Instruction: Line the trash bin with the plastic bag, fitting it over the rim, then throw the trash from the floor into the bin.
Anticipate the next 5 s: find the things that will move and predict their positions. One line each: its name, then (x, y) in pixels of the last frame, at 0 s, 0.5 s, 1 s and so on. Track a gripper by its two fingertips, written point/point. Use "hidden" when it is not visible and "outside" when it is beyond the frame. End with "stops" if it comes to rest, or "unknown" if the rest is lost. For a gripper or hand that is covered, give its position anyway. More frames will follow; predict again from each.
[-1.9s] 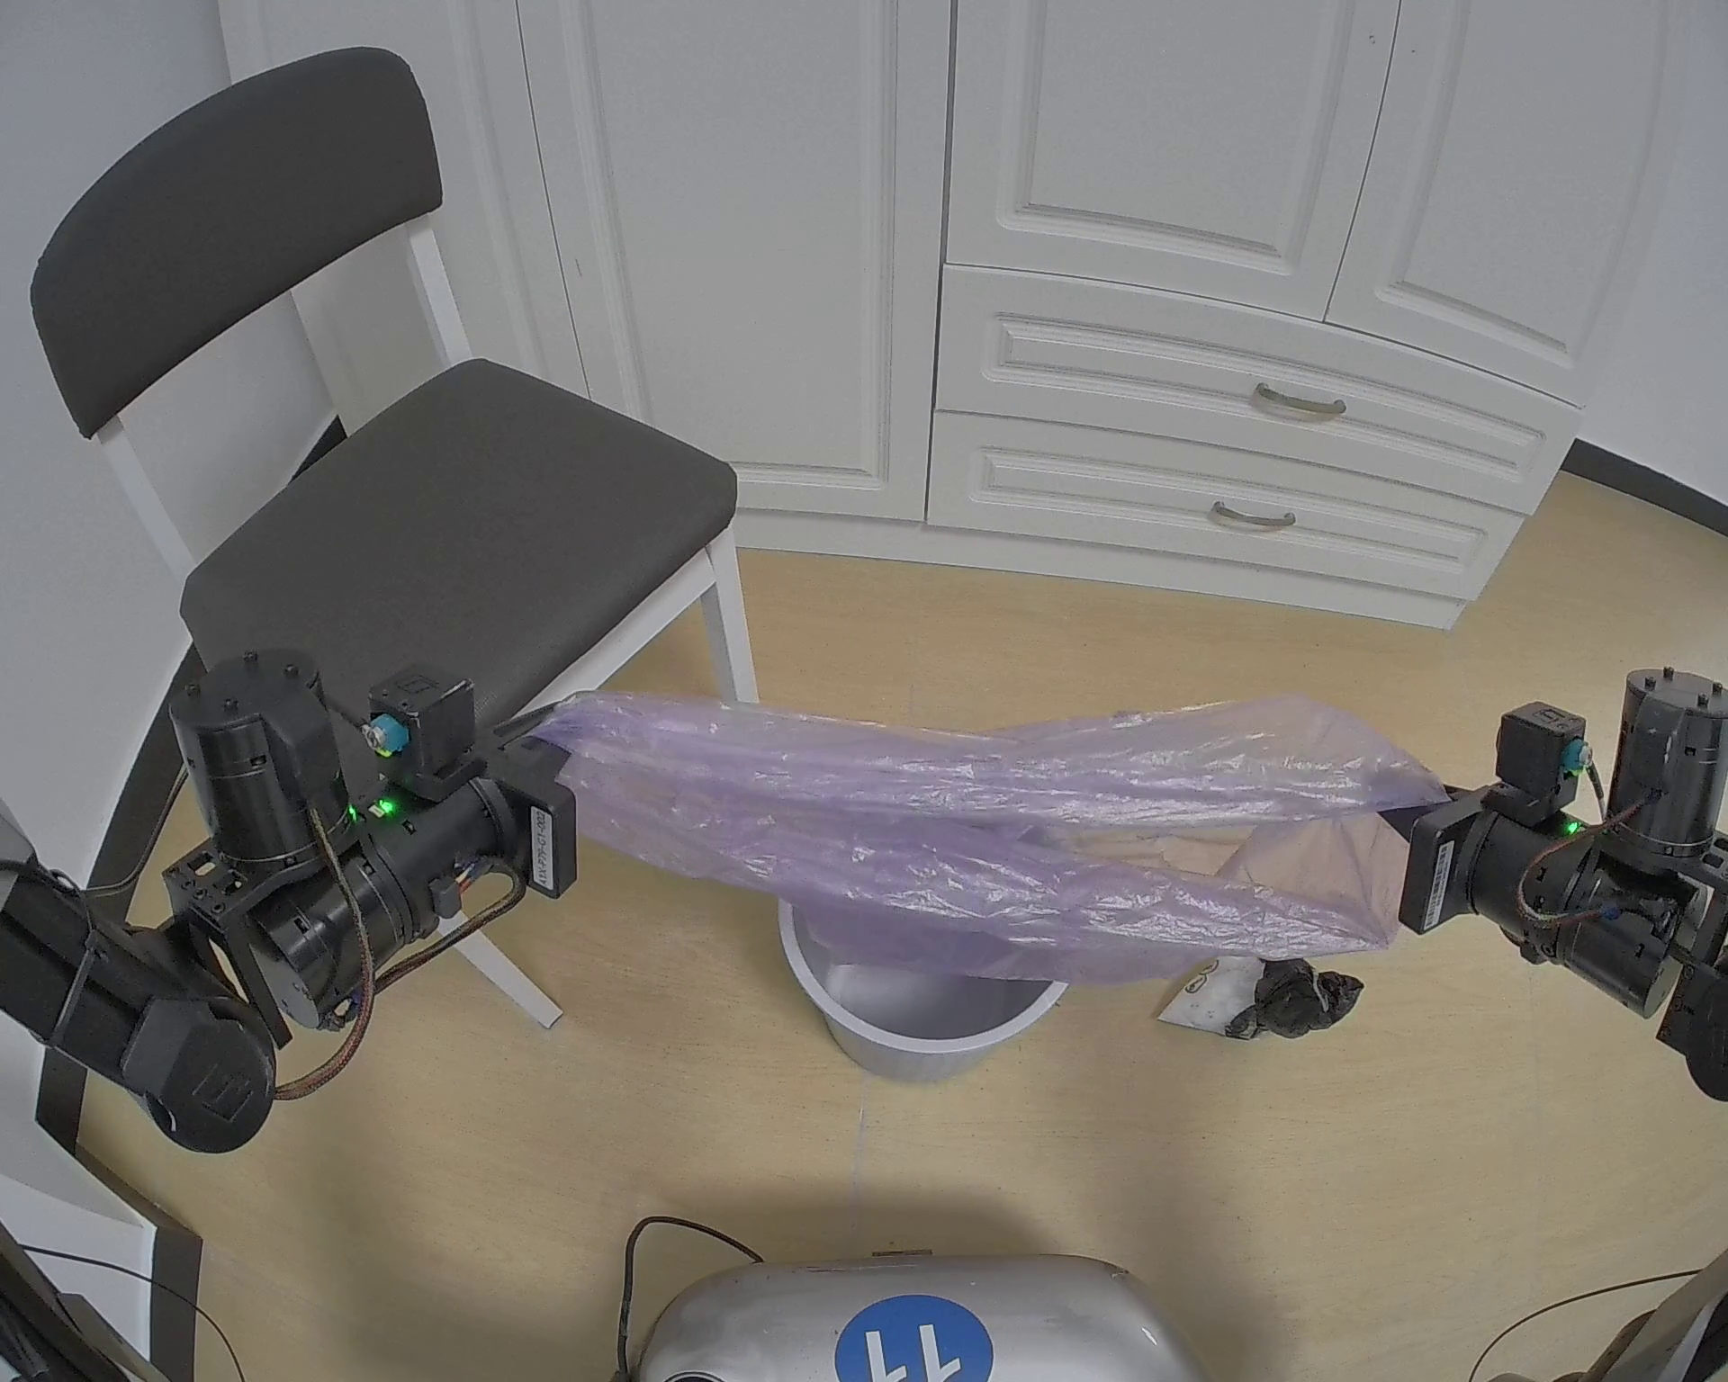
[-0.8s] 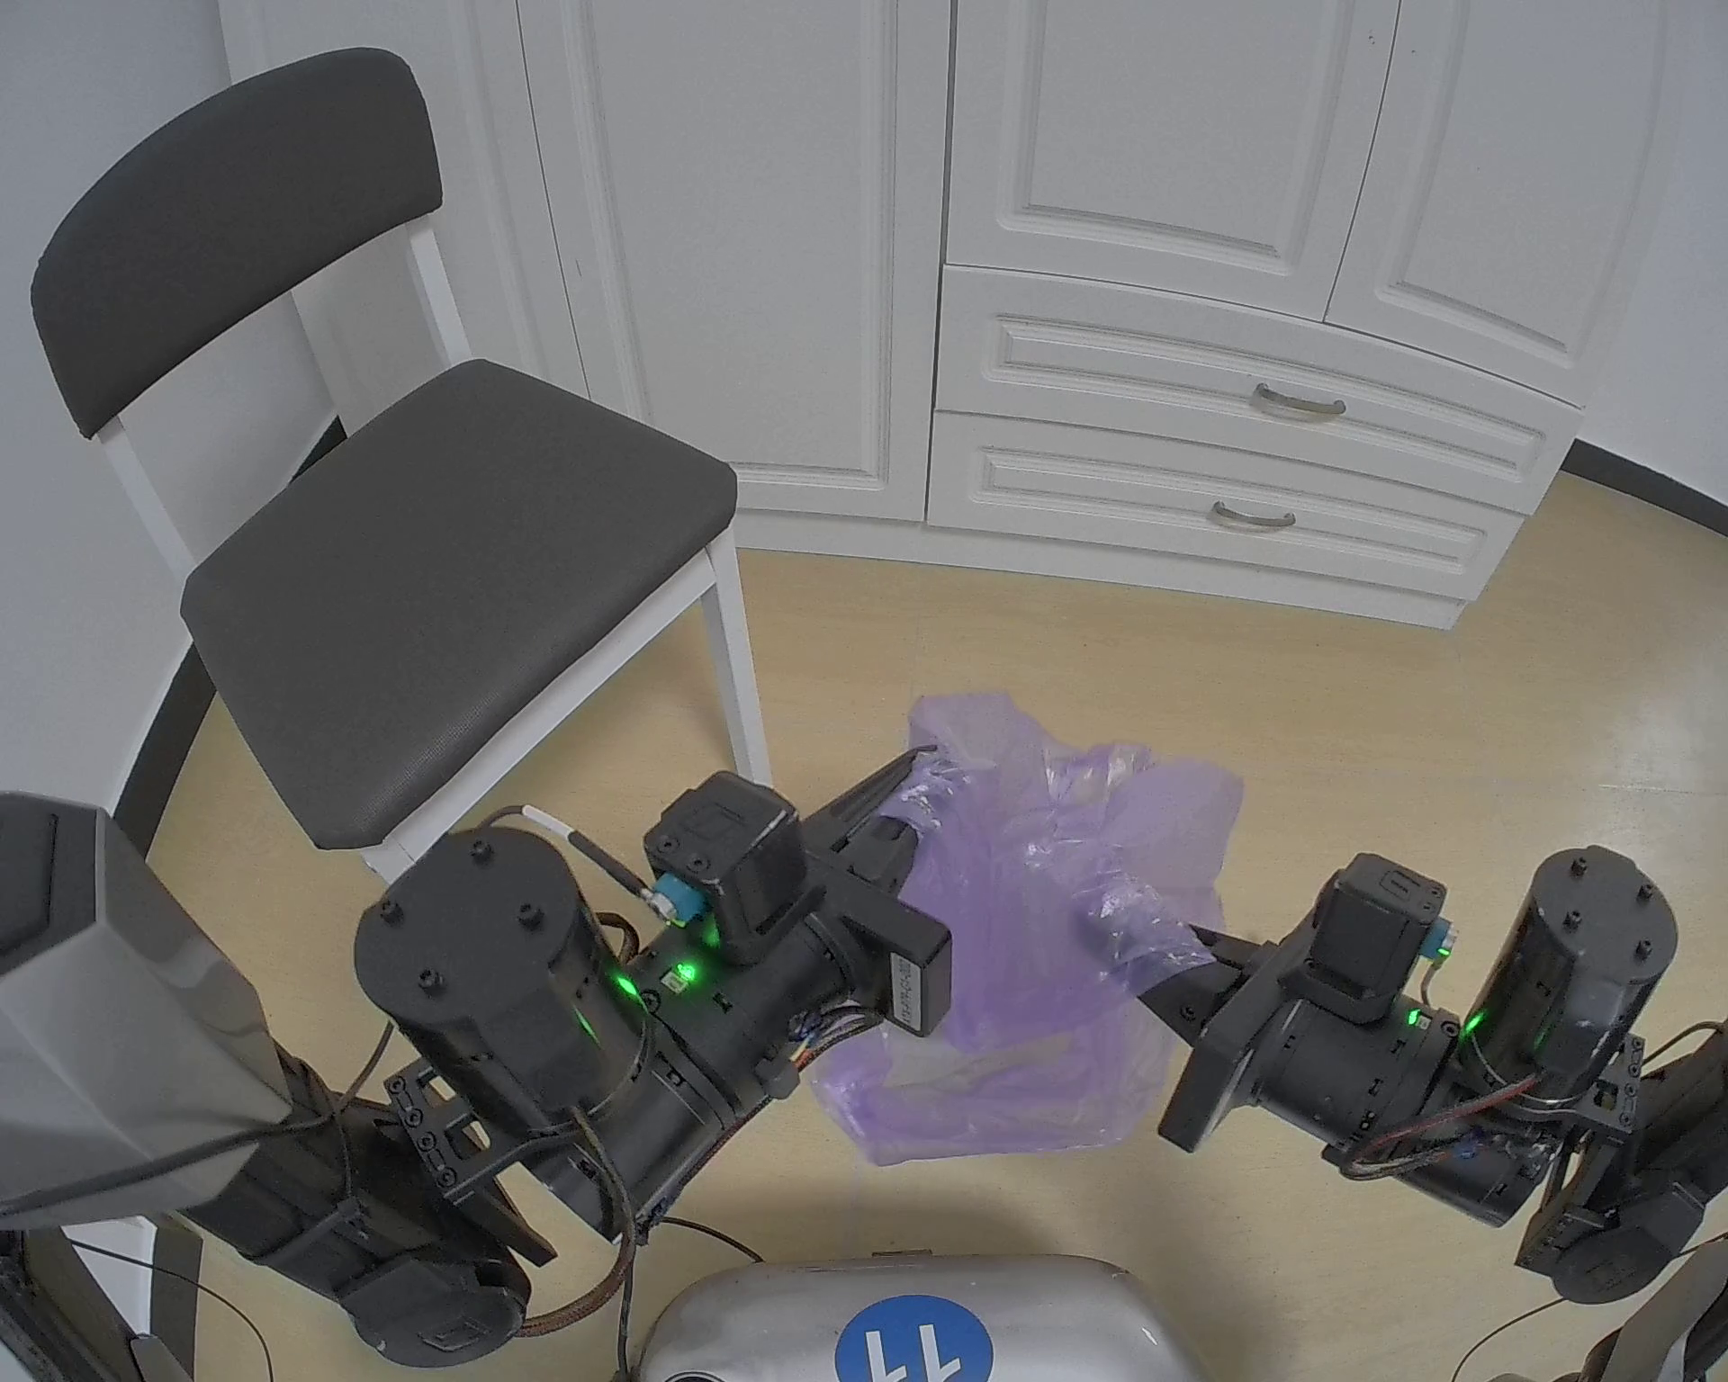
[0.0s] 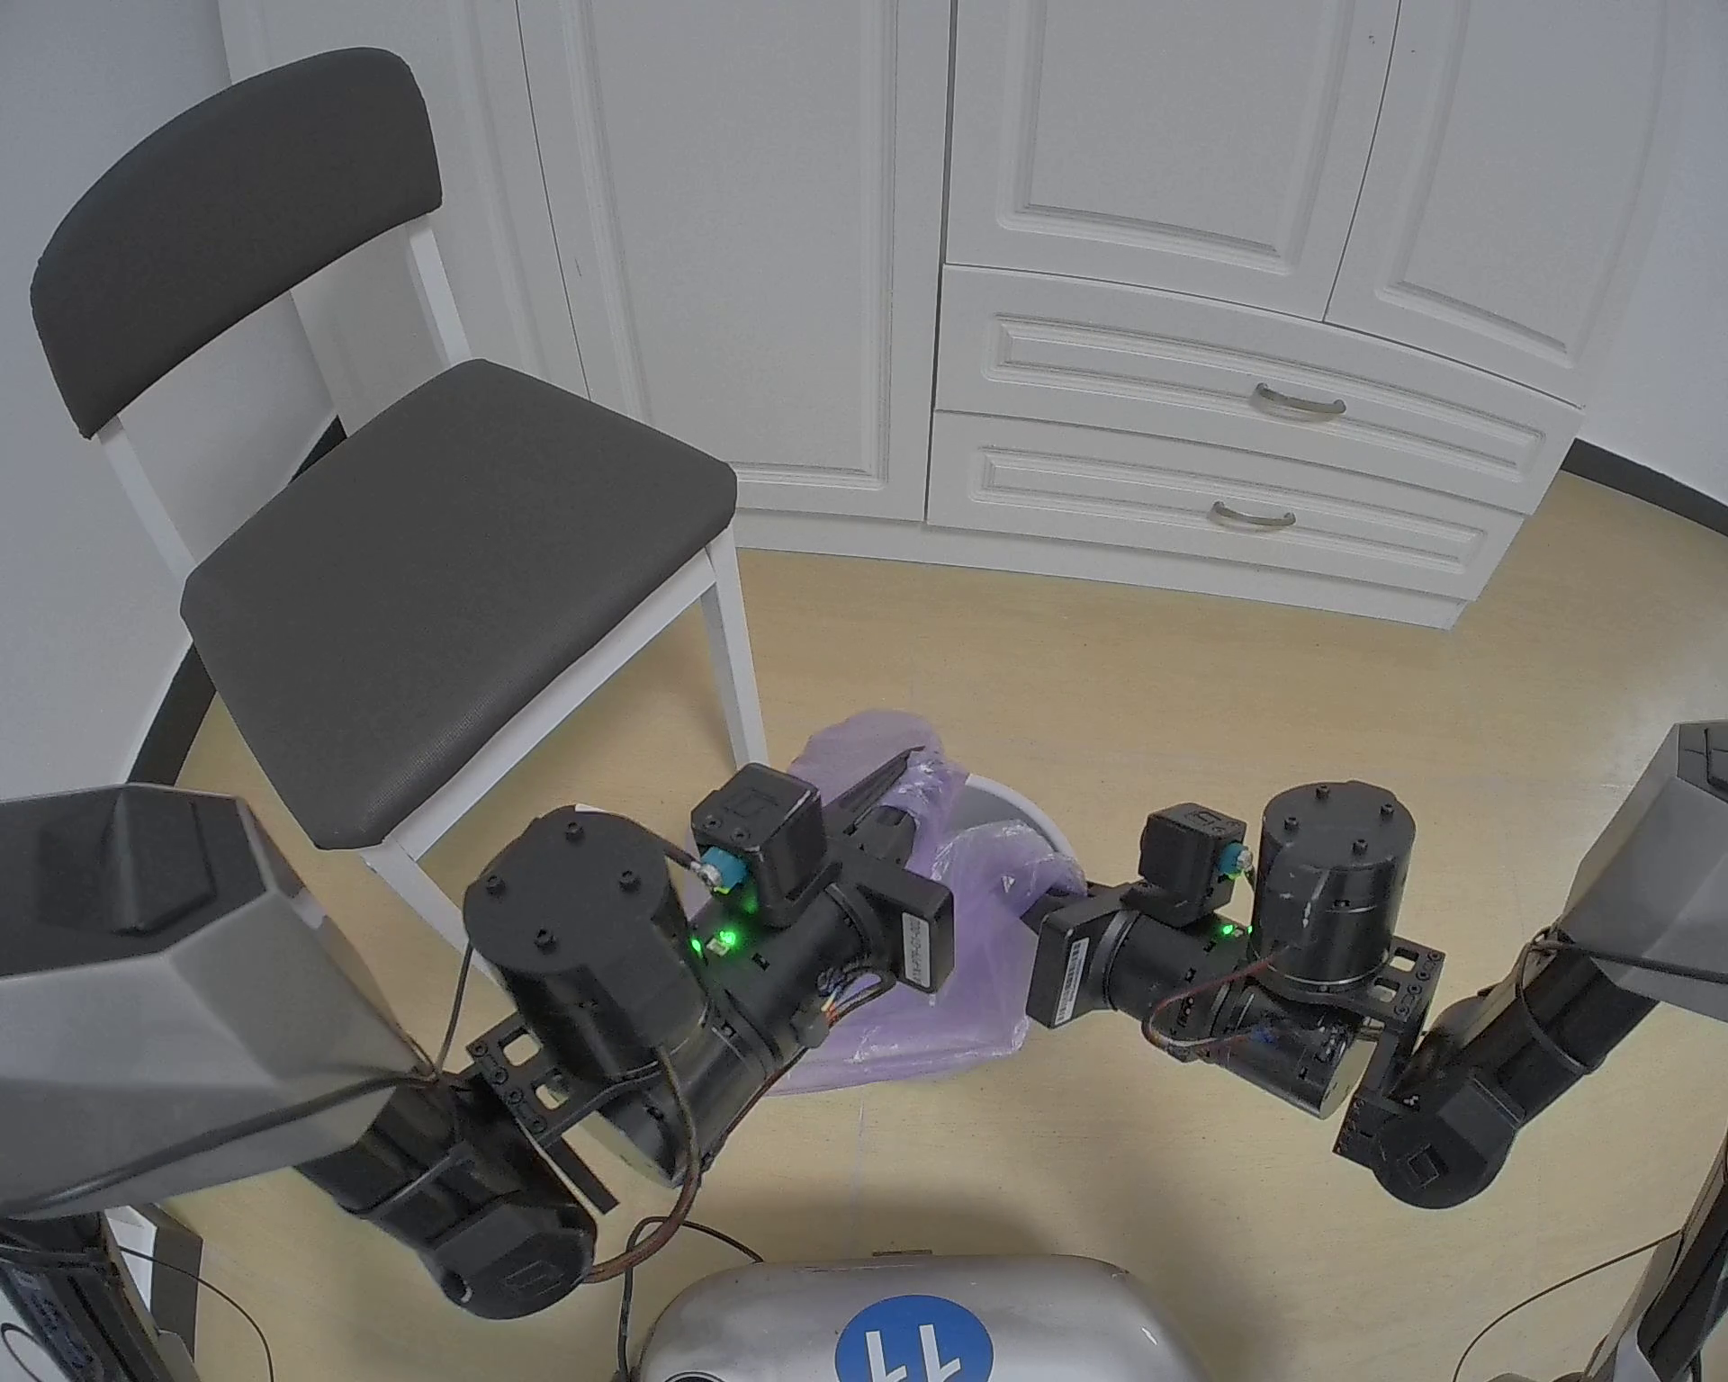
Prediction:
purple plastic bag: (913, 912) (934, 914) (956, 916) (977, 918) (972, 912) (948, 912) (952, 933) (956, 953) (952, 981) (946, 994) (945, 996)
robot's left gripper: (921, 760)/(932, 764) (952, 787)/(961, 790) (977, 774)/(987, 776) (978, 784)/(986, 784) (907, 743)/(914, 742) (779, 748)/(786, 748) (712, 793)/(718, 793) (688, 853)/(695, 855) (678, 912)/(685, 914) (674, 973)/(680, 977) (673, 983)/(679, 988)
robot's right gripper: (999, 877)/(1006, 875) (1045, 894)/(1051, 892) (1069, 891)/(1075, 889) (1109, 861)/(1115, 861) (1102, 826)/(1108, 826) (1121, 805)/(1126, 805) (1158, 844)/(1163, 843) (1200, 902)/(1204, 899) (1204, 989)/(1209, 985) (1200, 1019)/(1204, 1014) (1201, 1023)/(1205, 1019)

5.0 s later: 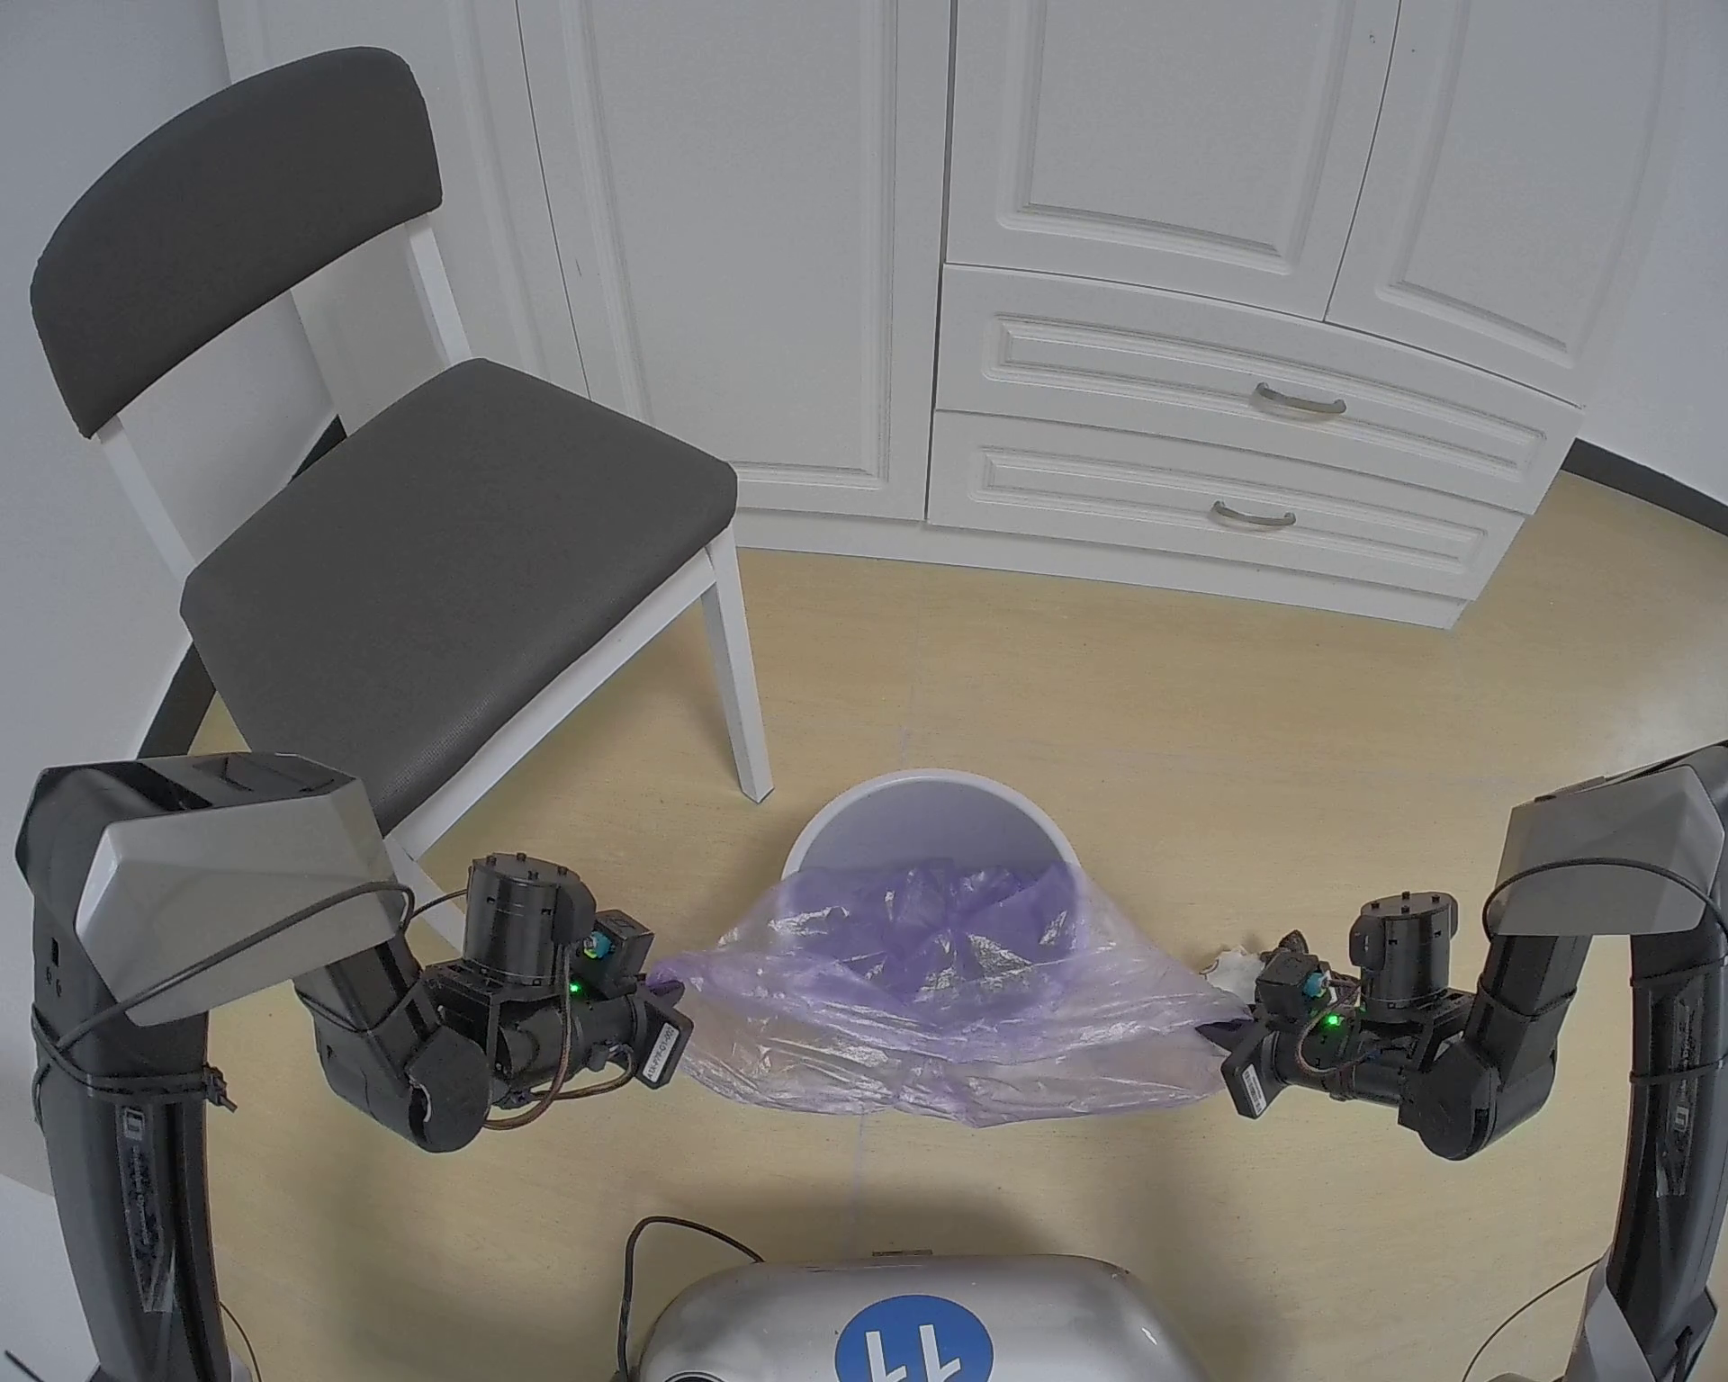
purple plastic bag: (945, 996) (950, 974) (944, 956) (942, 944) (942, 946) stops
robot's left gripper: (673, 983)/(679, 988) (689, 924)/(696, 926) (697, 882)/(703, 884) (686, 886)/(692, 887) (674, 877)/(681, 878) (684, 877)/(691, 878) (681, 877)/(687, 878) (670, 889)/(699, 894) (644, 913)/(755, 961) (620, 796)/(739, 864) (502, 606)/(644, 655)
robot's right gripper: (1201, 1023)/(1205, 1019) (1200, 972)/(1204, 969) (1187, 922)/(1192, 921) (1193, 921)/(1199, 919) (1199, 901)/(1204, 900) (1155, 918)/(1235, 891) (1169, 932)/(1247, 901) (1198, 872)/(1289, 846) (1083, 907)/(1190, 821) (972, 954)/(1059, 828) (917, 977)/(996, 858)

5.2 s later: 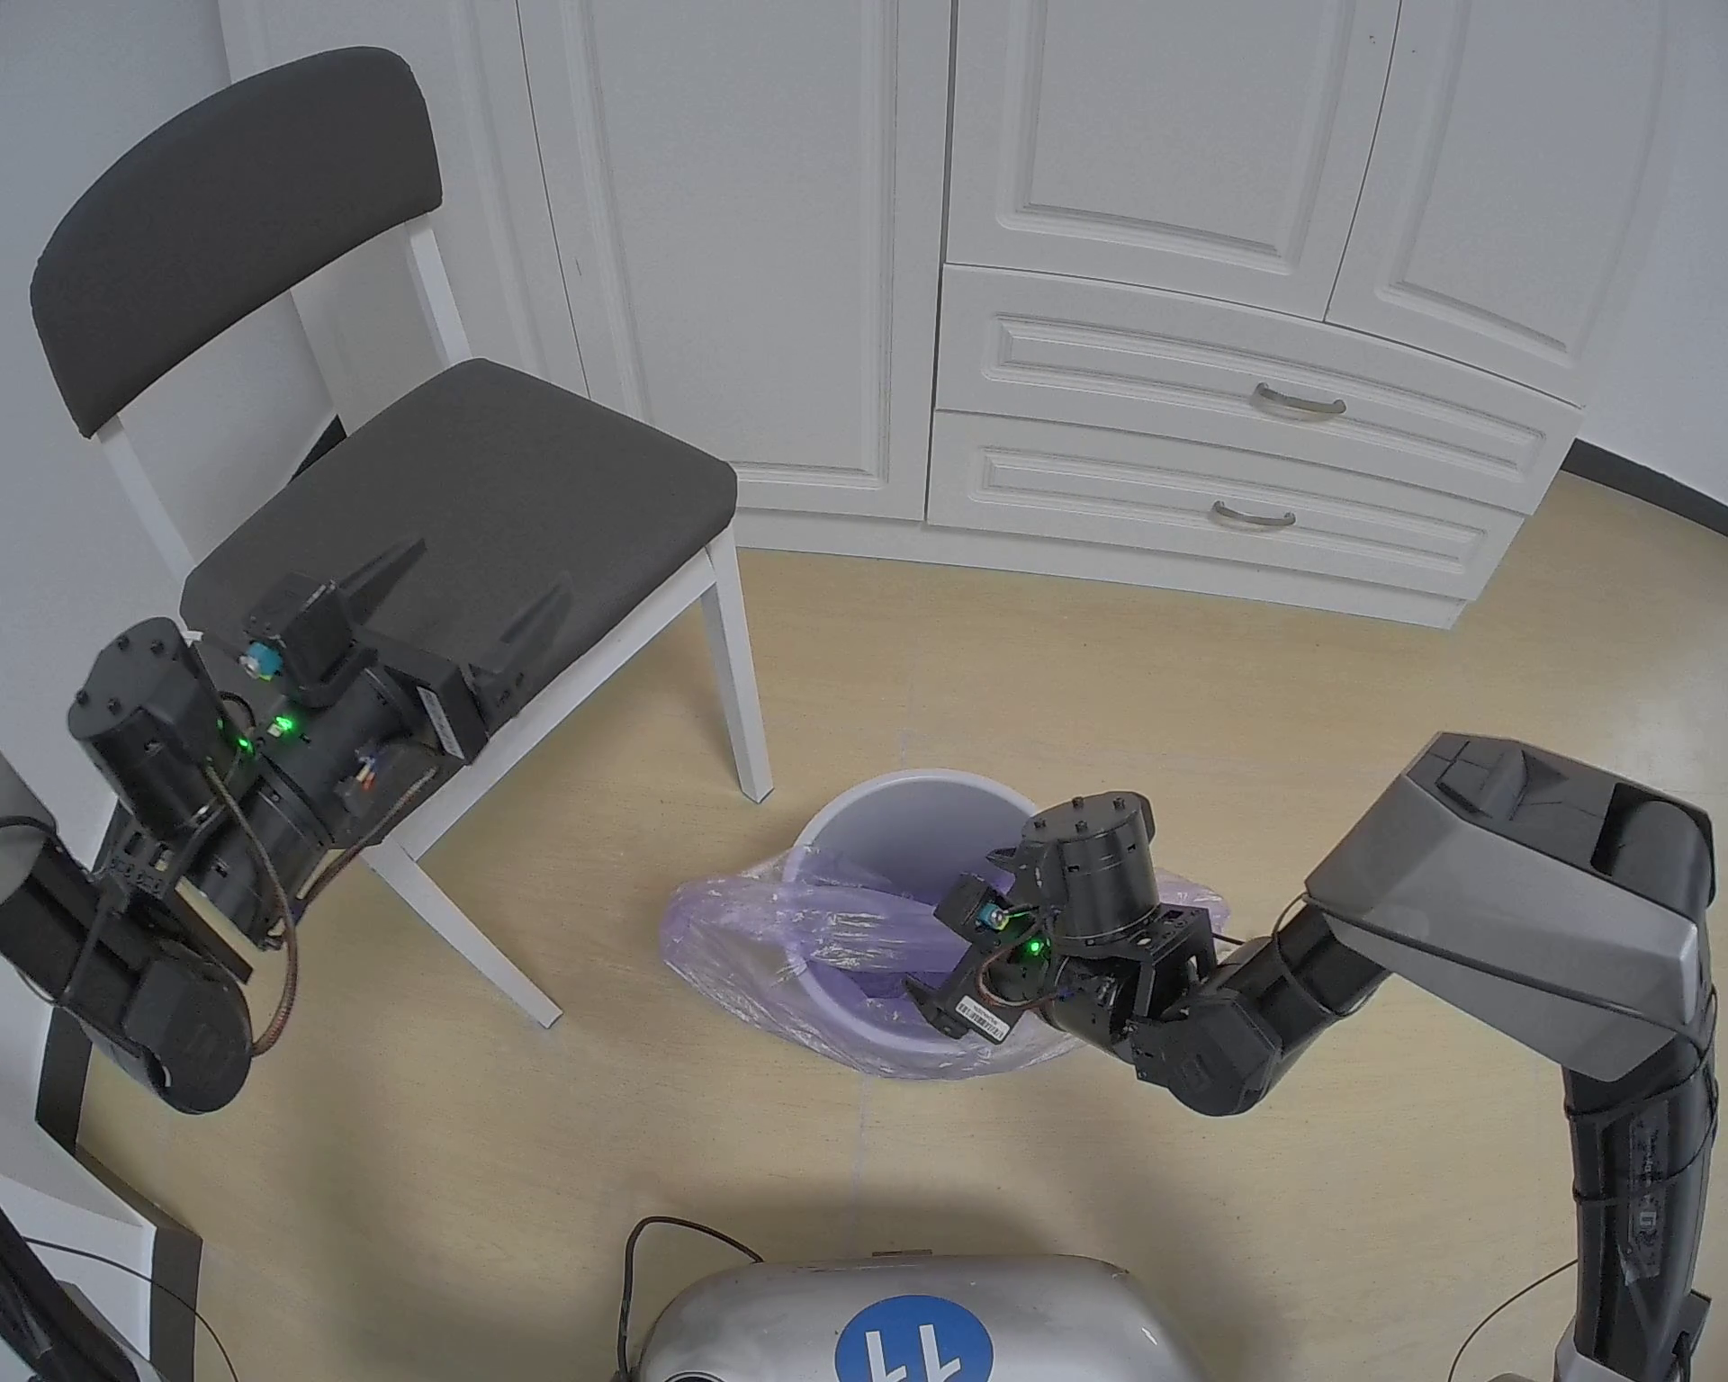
purple plastic bag: (937, 958) (936, 961) (934, 963) (923, 910) (921, 896) (926, 875) (917, 889) (932, 933) (937, 961) stops
robot's left gripper: (417, 543)/(559, 580) (322, 481)/(465, 511) (318, 481)/(461, 510) (329, 491)/(472, 522) (344, 504)/(487, 537) (351, 510)/(495, 545) (363, 520)/(507, 559) (411, 558)/(562, 614) (613, 744)/(766, 834) (708, 959)/(828, 1044) (705, 967)/(824, 1039)
robot's right gripper: (914, 976)/(994, 862) (936, 967)/(1015, 869) (937, 941)/(994, 873) (944, 740)/(949, 737) (946, 714)/(952, 712) (953, 660)/(964, 657) (894, 673)/(1018, 632) (965, 843)/(1084, 773) (1038, 897)/(1161, 846) (1055, 996)/(1168, 928) (1013, 987)/(1125, 925)

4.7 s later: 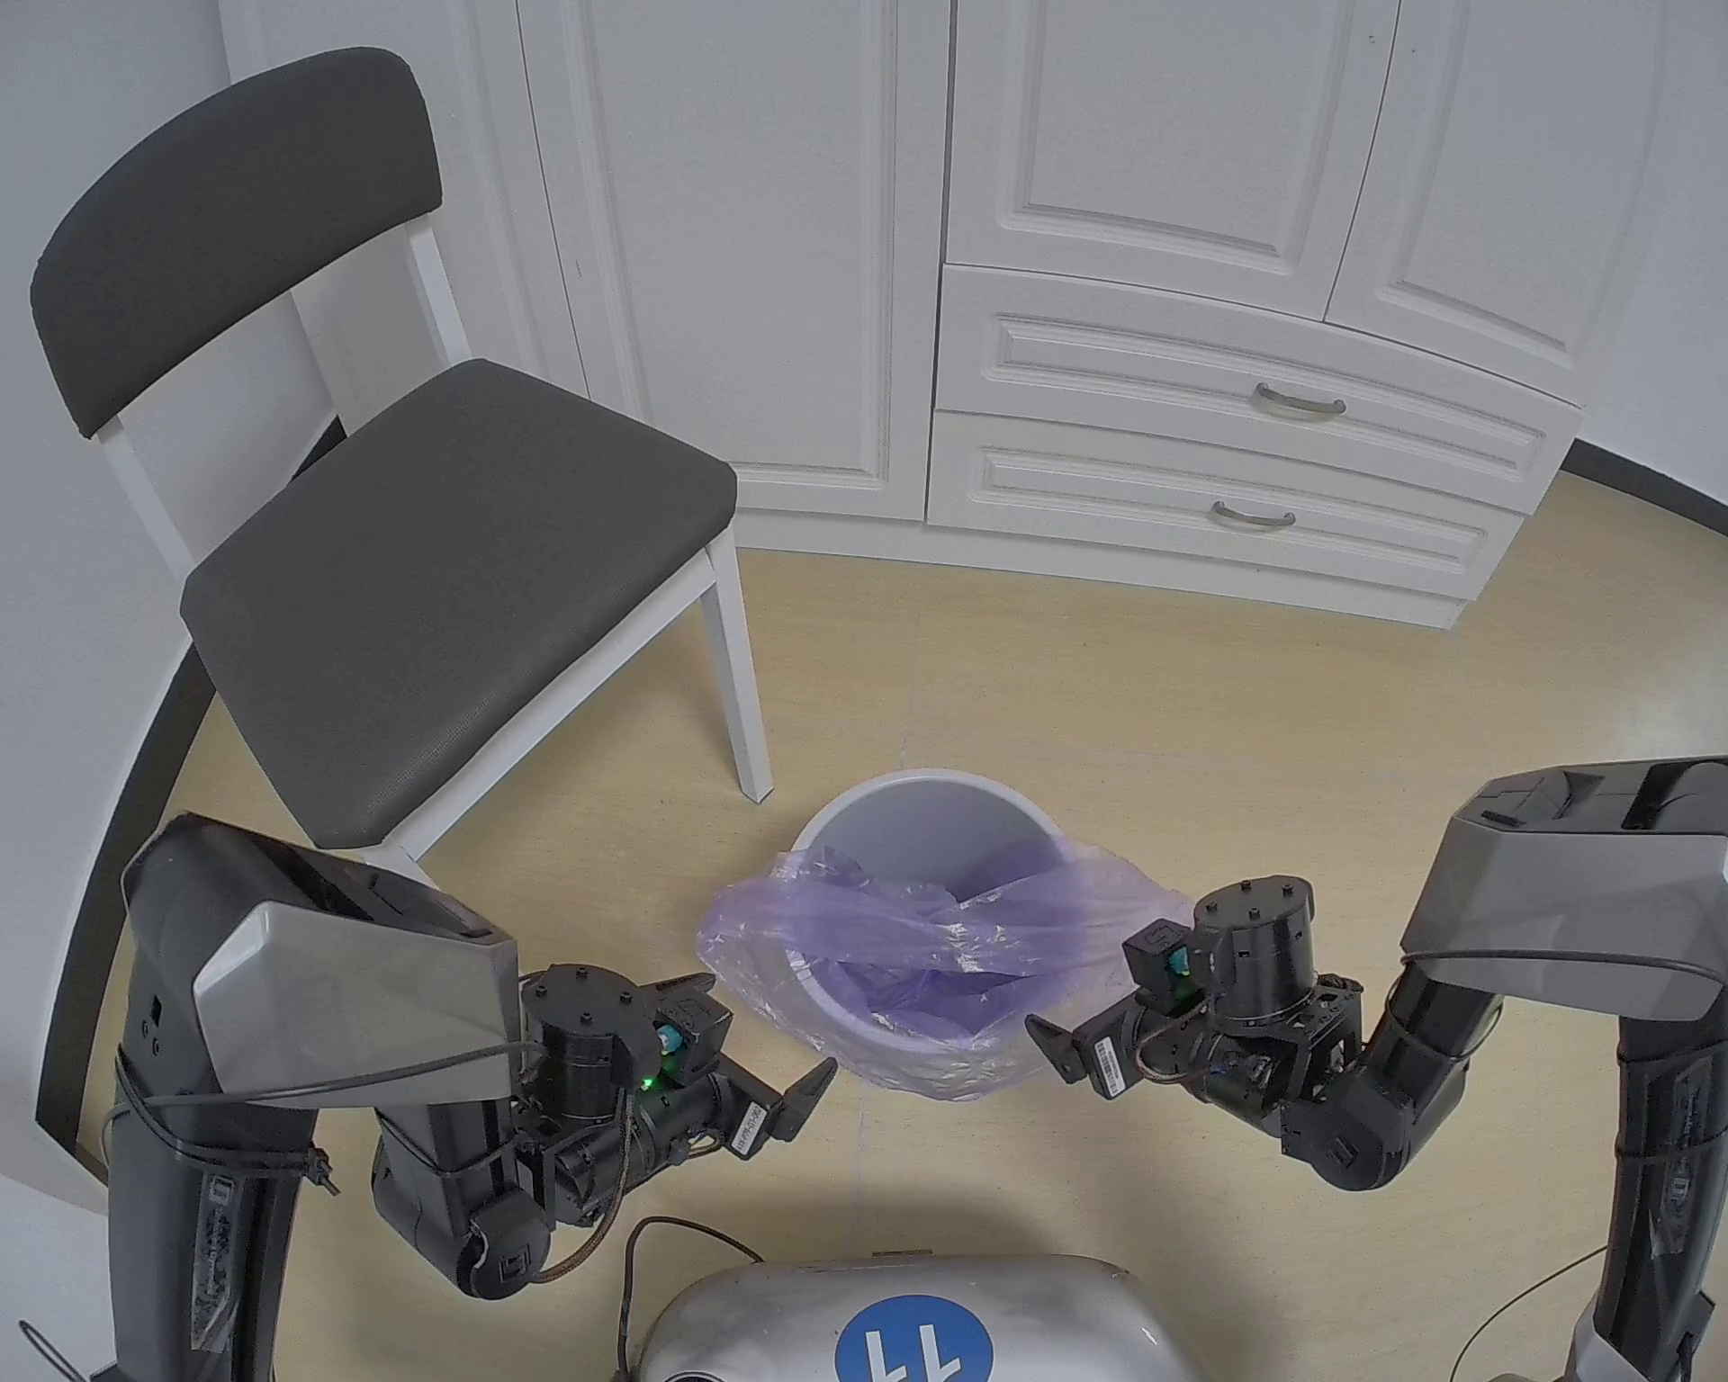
purple plastic bag: (937, 961) (932, 964) (918, 899) (918, 899) (925, 900) (932, 901) (940, 901) (933, 890) stops
robot's left gripper: (711, 982)/(827, 1062) (708, 960)/(828, 1030) (713, 922)/(837, 979) (703, 848)/(829, 866) (684, 803)/(808, 800) (673, 770)/(796, 756) (674, 768)/(797, 753) (656, 758)/(776, 739) (636, 759)/(749, 735) (653, 795)/(771, 777) (682, 806)/(801, 777)
robot's right gripper: (1036, 1018)/(1147, 946) (1007, 956)/(1120, 905) (974, 721)/(1093, 734) (969, 732)/(1084, 751) (980, 815)/(1097, 810) (1041, 889)/(1152, 852) (1055, 841)/(1164, 819) (1046, 737)/(1150, 750) (1037, 730)/(1135, 752) (1035, 755)/(1135, 775) (1044, 784)/(1139, 816)

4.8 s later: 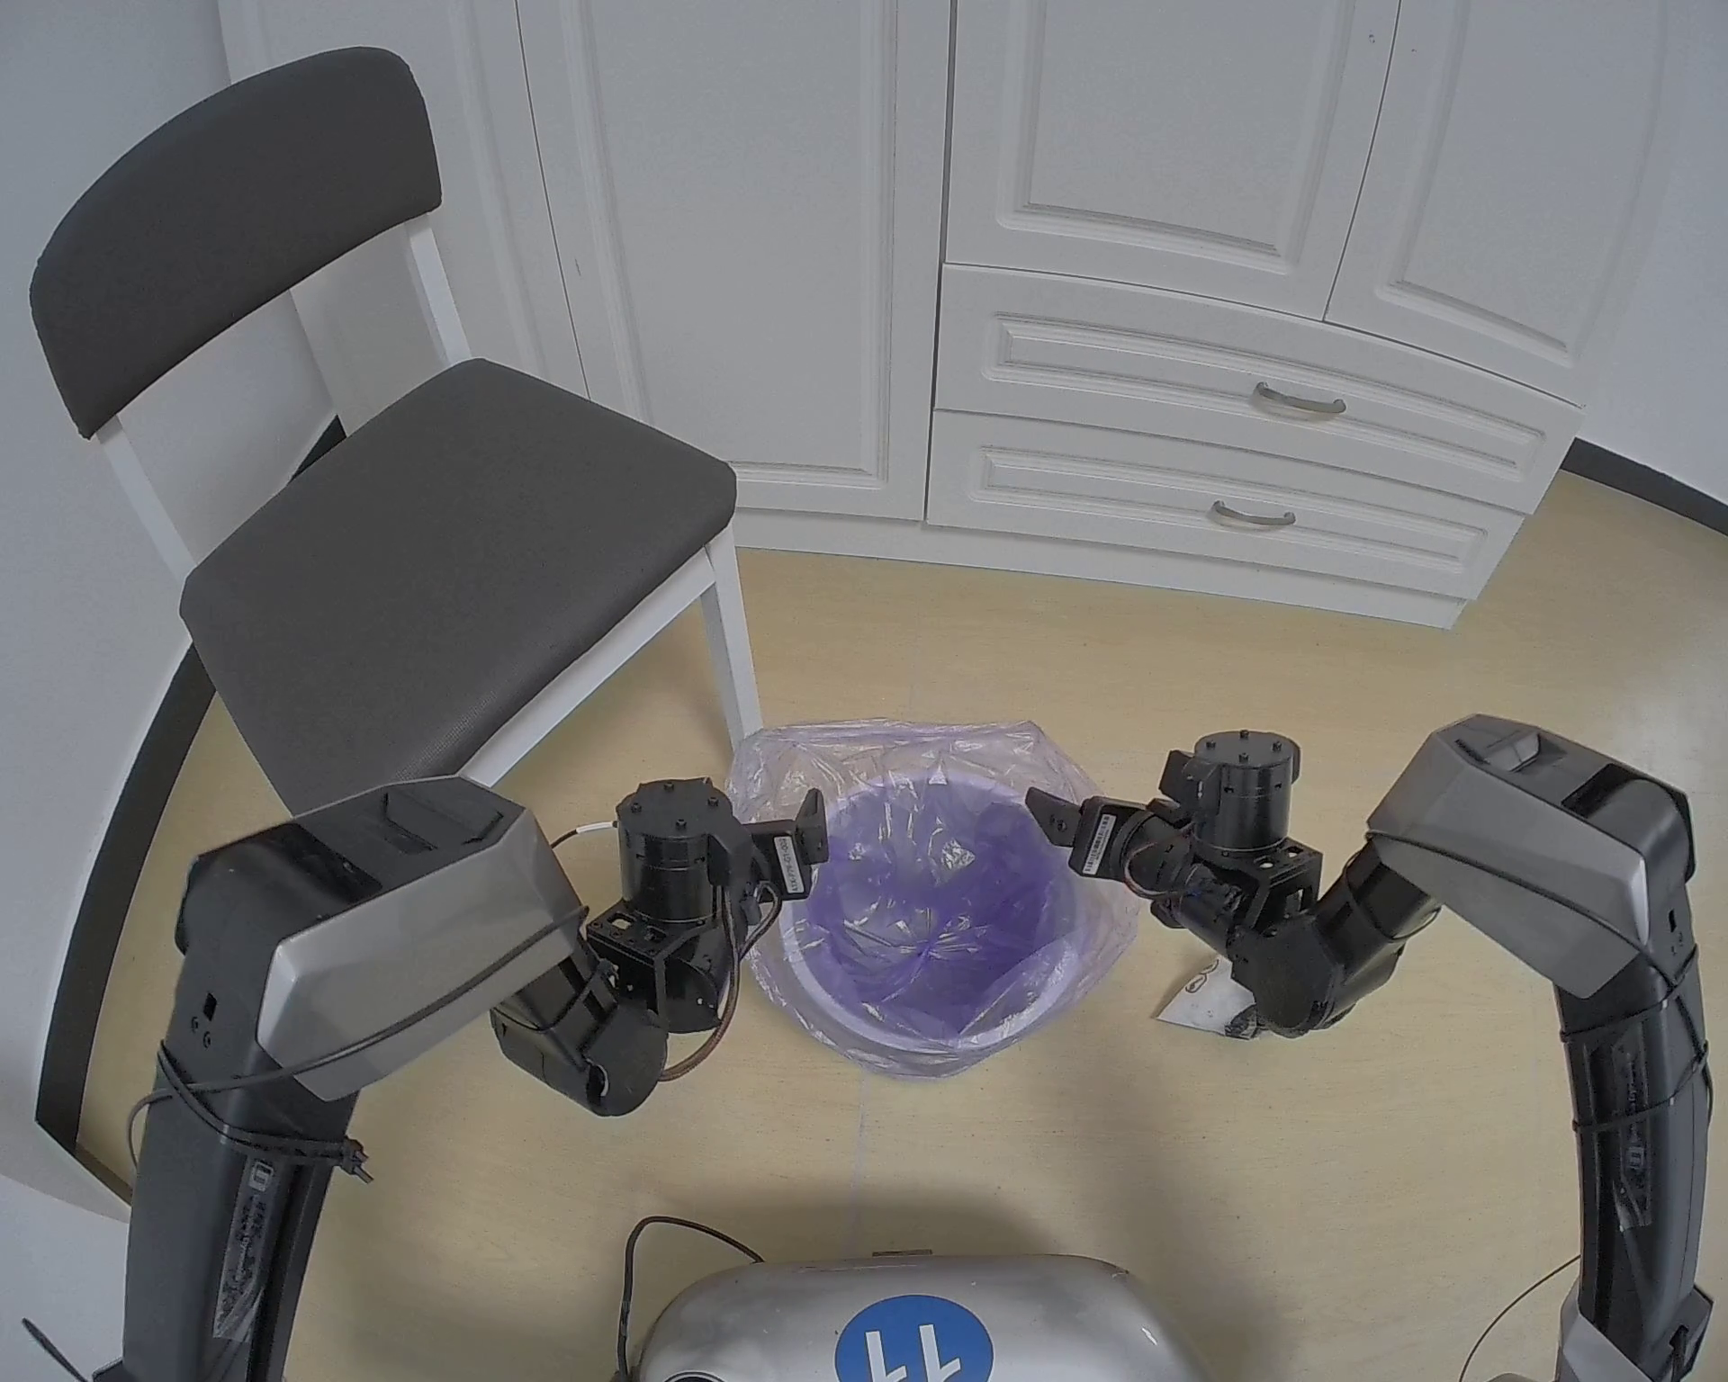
purple plastic bag: (932, 885) (930, 885) (929, 886) (929, 891) (929, 909) (929, 928) stops
robot's left gripper: (686, 810)/(810, 795) (665, 814)/(774, 773) (666, 822)/(770, 780) (660, 836)/(756, 786) (653, 864)/(749, 817) (645, 892)/(744, 850) (636, 884)/(746, 850) (636, 915)/(754, 914) (615, 945)/(730, 954) (639, 937)/(751, 944) (670, 920)/(781, 927)
robot's right gripper: (1037, 795)/(1137, 812) (1057, 763)/(1147, 801) (1055, 792)/(1143, 828) (1060, 767)/(1142, 811) (1066, 790)/(1148, 834) (1066, 809)/(1149, 852) (1076, 787)/(1167, 824) (1096, 874)/(1197, 869) (1091, 930)/(1188, 921) (1076, 959)/(1172, 948) (1076, 958)/(1173, 947)

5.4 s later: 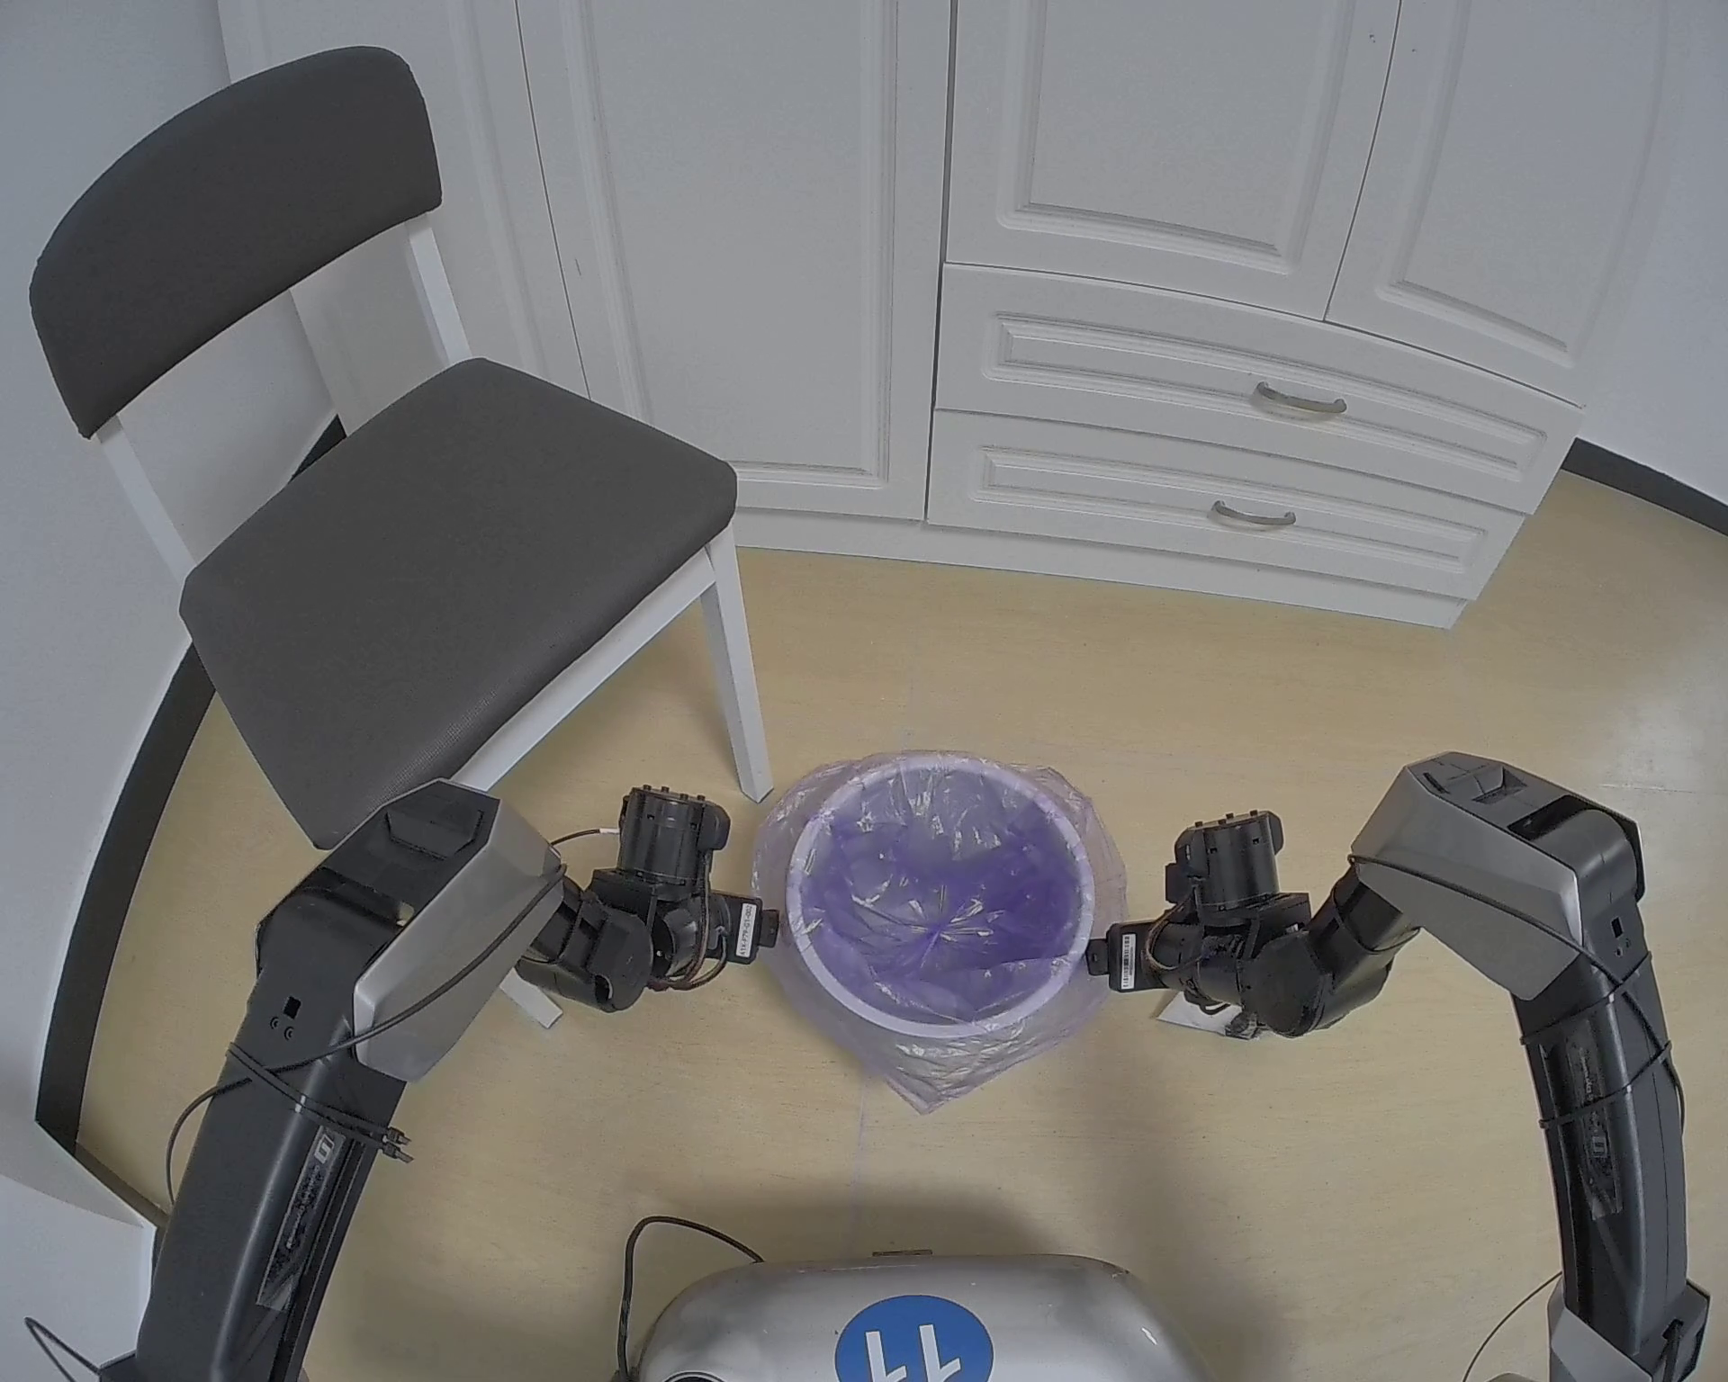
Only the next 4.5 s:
robot's left gripper: (667, 895)/(771, 914) (669, 905)/(772, 922) (621, 928)/(731, 943) (519, 933)/(632, 941) (508, 932)/(622, 939) (516, 919)/(632, 926) (513, 902)/(630, 908) stops
robot's right gripper: (1079, 947)/(1176, 937) (1071, 949)/(1168, 938) (1098, 904)/(1197, 891) (1131, 839)/(1227, 835) (1096, 910)/(1188, 908) (1077, 944)/(1172, 951) (1089, 909)/(1186, 916) (1138, 878)/(1233, 873) (1116, 912)/(1207, 907) (1084, 939)/(1177, 936)

